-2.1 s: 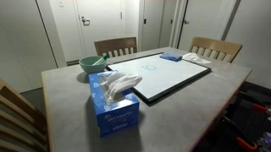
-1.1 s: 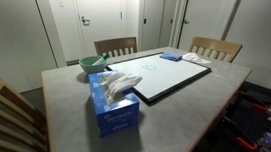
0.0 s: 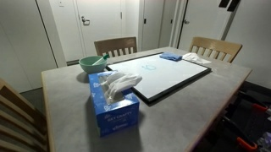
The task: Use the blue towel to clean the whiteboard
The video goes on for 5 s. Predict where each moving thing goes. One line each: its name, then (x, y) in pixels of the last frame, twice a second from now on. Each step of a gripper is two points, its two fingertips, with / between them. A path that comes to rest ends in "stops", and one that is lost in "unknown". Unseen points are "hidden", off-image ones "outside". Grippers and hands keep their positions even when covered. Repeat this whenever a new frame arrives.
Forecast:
gripper: (230, 10)/(223, 7) (218, 20)/(216, 19) (208, 26)/(206, 26) (208, 25)/(206, 25) (200, 35)/(199, 38) (191, 41)/(190, 43) (190, 41)/(189, 44) (185, 47)/(184, 51) (177, 52)/(177, 55) (176, 56)/(175, 59) (174, 55)/(172, 59)

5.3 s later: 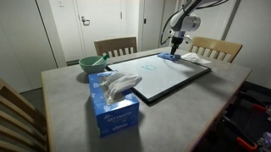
blue towel: (169, 57) (169, 57) (169, 56) (169, 55) (168, 56) (161, 58) (155, 61) (147, 64) (143, 66) (143, 67) (143, 69)
gripper: (172, 55)/(171, 59) (173, 56)/(171, 59) (172, 57)/(171, 58) (172, 57)/(171, 58) (170, 58)/(170, 58) (165, 60)/(164, 60) (157, 62)/(157, 62) (151, 65)/(151, 65) (144, 68)/(144, 69) (142, 69)/(142, 70) (146, 71)/(146, 72)

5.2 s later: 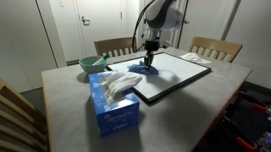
blue towel: (143, 69) (148, 66) (161, 63) (154, 65) (143, 68) (145, 67) (146, 66) (145, 66) (142, 69) (149, 70) (153, 69)
gripper: (147, 71)/(147, 72) (151, 69)/(151, 69) (164, 65)/(164, 66) (157, 67)/(157, 68) (145, 71)/(145, 71) (152, 67)/(152, 68) (162, 64)/(162, 65) (146, 69)/(146, 70) (145, 71)/(145, 72) (153, 72)/(153, 73) (160, 71)/(159, 71)

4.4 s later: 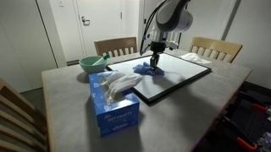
blue towel: (148, 70) (152, 69) (157, 68) (158, 68) (150, 71) (147, 70) (142, 68) (137, 67) (145, 62) (153, 59) (141, 62)
gripper: (152, 72)/(152, 73) (158, 71)/(157, 72) (169, 68)/(168, 69) (161, 71)/(161, 72) (154, 73)/(154, 74) (152, 72)/(152, 72) (146, 70)/(146, 71) (139, 68)/(139, 69) (147, 64)/(146, 65) (158, 60)/(157, 61) (144, 63)/(144, 64)

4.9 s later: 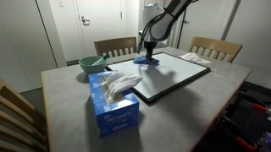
blue towel: (146, 61) (129, 66) (138, 63) (147, 60) (147, 60) (135, 63) (135, 63) (147, 61) (160, 58) (169, 57) (169, 55)
gripper: (150, 62)/(150, 63) (133, 67)/(133, 68) (135, 66)/(135, 67) (154, 60)/(154, 61) (150, 61)/(150, 62) (138, 65)/(138, 66) (138, 65)/(138, 65) (147, 63)/(147, 63) (165, 59)/(165, 60) (173, 59)/(172, 59) (172, 57)/(172, 57)

